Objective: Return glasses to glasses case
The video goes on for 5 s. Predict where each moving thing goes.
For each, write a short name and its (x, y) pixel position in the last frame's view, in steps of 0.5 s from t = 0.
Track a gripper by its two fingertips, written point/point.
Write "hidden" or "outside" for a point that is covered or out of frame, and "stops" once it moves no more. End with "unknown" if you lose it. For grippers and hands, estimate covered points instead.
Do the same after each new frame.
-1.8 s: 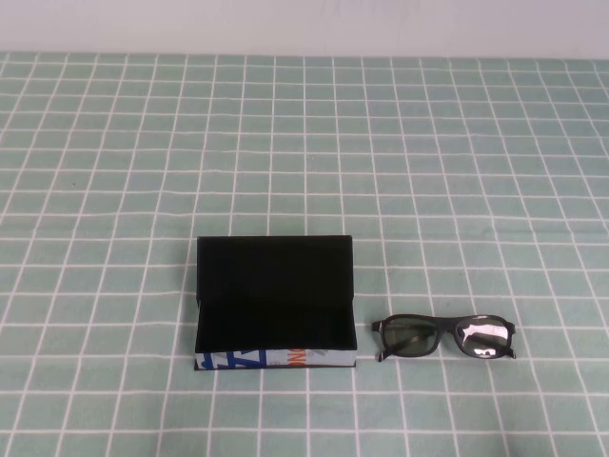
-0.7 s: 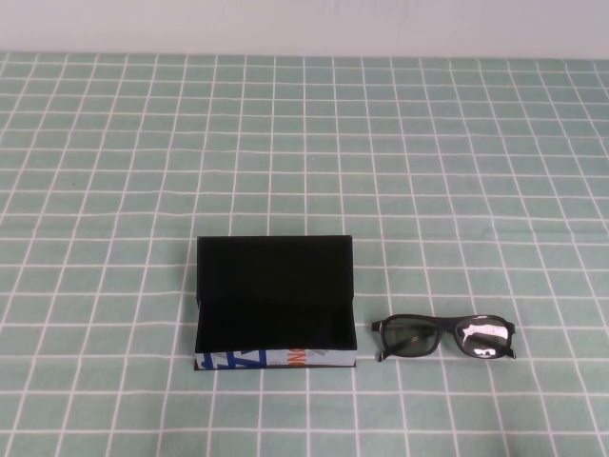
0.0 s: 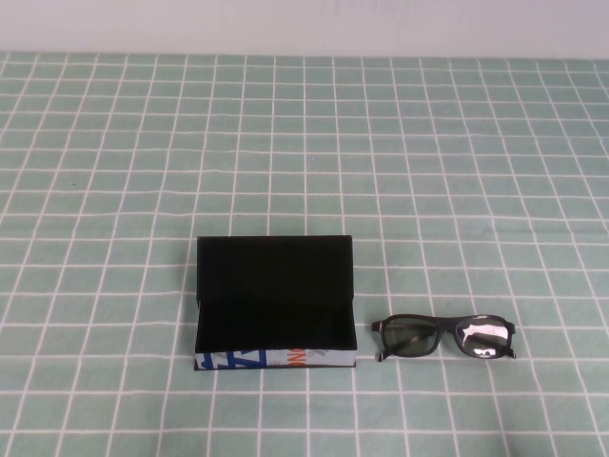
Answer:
black sunglasses: (444, 337) (444, 337) (444, 337) (444, 337) (444, 337) (444, 337) (444, 337) (444, 337) (444, 337) (444, 337) (433, 291)
robot's right gripper: outside outside outside outside outside outside (507, 314)/(507, 313) (460, 299)/(462, 268) (460, 325)/(462, 294) (467, 353)/(467, 323) (469, 337)/(469, 335)

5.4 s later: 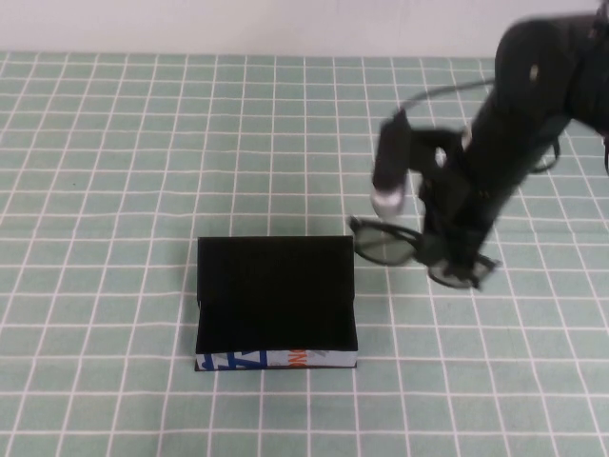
black sunglasses: (423, 253) (313, 274) (277, 318) (275, 322) (276, 330) stops
robot's left gripper: outside outside outside outside outside outside outside outside (95, 371)/(95, 371) (226, 417)/(226, 417) (298, 421)/(298, 421)
robot's right gripper: (439, 266)/(439, 264) (322, 291)/(322, 289) (299, 332)/(299, 330) (296, 329)/(295, 324) (290, 317)/(289, 312) (245, 169)/(245, 169) (248, 110)/(248, 110) (291, 98)/(291, 98) (328, 134)/(328, 134) (301, 203)/(301, 203) (302, 205)/(302, 205)

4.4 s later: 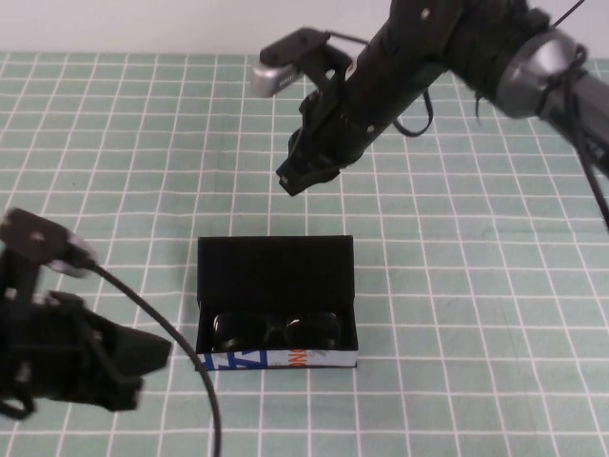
black glasses case: (276, 303) (276, 302) (277, 302) (277, 304) (276, 310) (276, 316) (275, 320) (274, 324) stops
robot's left gripper: (201, 408)/(201, 408) (297, 426)/(297, 426) (294, 411)/(294, 411) (293, 410)/(293, 410) (291, 407)/(291, 407) (288, 405)/(288, 405) (292, 407)/(292, 407) (342, 364)/(342, 364) (183, 384)/(183, 384) outside (4, 391)/(4, 391)
robot's right gripper: (303, 199)/(303, 199) (299, 203)/(299, 203) (305, 225)/(305, 225) (293, 255)/(293, 255) (281, 252)/(281, 252) (286, 273)/(286, 273) (292, 320)/(292, 320) (285, 181)/(285, 181) (332, 64)/(332, 64) (542, 110)/(542, 110) outside

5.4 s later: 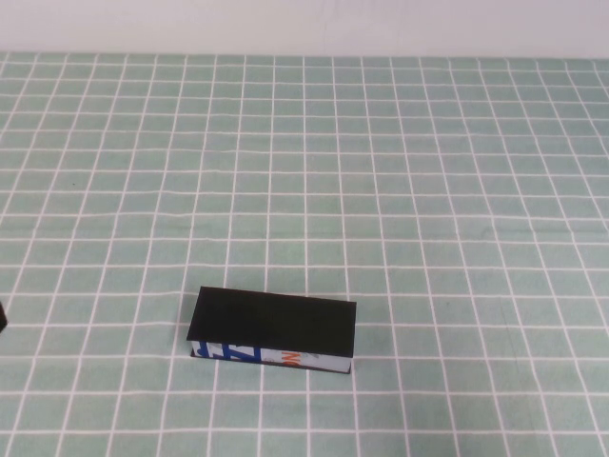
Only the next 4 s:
robot's left gripper: (21, 391)/(21, 391) (18, 387)/(18, 387) (22, 390)/(22, 390) outside outside stops

